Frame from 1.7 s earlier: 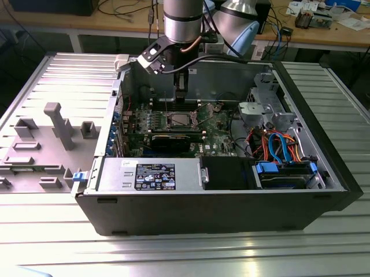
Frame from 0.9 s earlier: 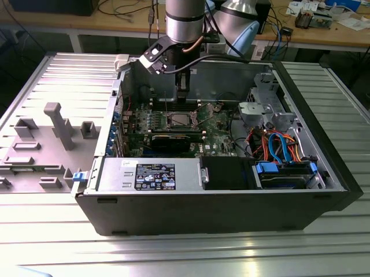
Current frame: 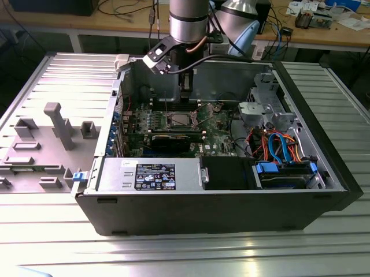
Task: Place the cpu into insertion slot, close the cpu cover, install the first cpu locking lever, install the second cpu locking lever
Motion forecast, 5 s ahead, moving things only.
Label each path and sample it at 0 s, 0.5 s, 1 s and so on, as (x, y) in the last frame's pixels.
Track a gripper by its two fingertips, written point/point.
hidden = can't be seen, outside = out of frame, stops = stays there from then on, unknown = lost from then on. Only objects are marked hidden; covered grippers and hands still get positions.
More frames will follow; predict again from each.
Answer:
gripper: (183, 106)/(183, 106) (184, 106)/(184, 106) (184, 106)/(184, 106) (185, 106)/(185, 106) (185, 106)/(185, 106) (185, 105)/(185, 105) (185, 105)/(185, 104) (185, 105)/(185, 104) (187, 105)/(187, 105) (187, 103)/(187, 103) (188, 100)/(187, 100)

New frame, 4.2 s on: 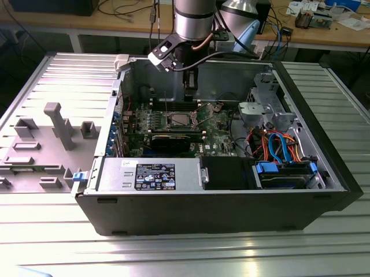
gripper: (187, 105)/(187, 104) (187, 102)/(187, 102) (188, 100)/(188, 100) (193, 101)/(193, 101) (194, 101)/(194, 101) (194, 102)/(194, 102) (194, 102)/(194, 102) (195, 102)/(195, 102) (198, 102)/(198, 102) (202, 102)/(202, 102) (204, 102)/(204, 102)

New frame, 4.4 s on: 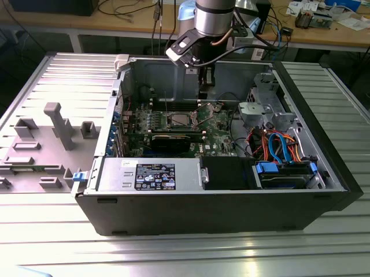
gripper: (201, 102)/(201, 102) (204, 102)/(204, 102) (206, 103)/(206, 103) (208, 105)/(208, 105) (212, 107)/(212, 106) (214, 107)/(214, 107) (214, 107)/(214, 107) (216, 107)/(216, 107) (219, 109)/(219, 109) (219, 112)/(219, 112) (218, 114)/(218, 114)

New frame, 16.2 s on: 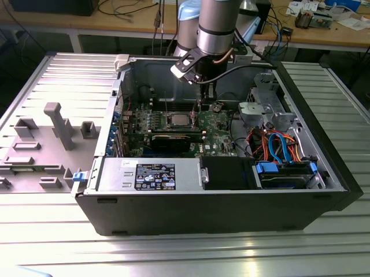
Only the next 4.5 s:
metal CPU socket cover: (196, 111) (196, 110) (195, 110) (194, 110) (189, 113) (180, 119) stops
gripper: (202, 113)/(202, 113) (201, 113)/(201, 113) (200, 113)/(200, 113) (199, 113)/(199, 113) (198, 113)/(198, 113) (197, 113)/(197, 113) stops

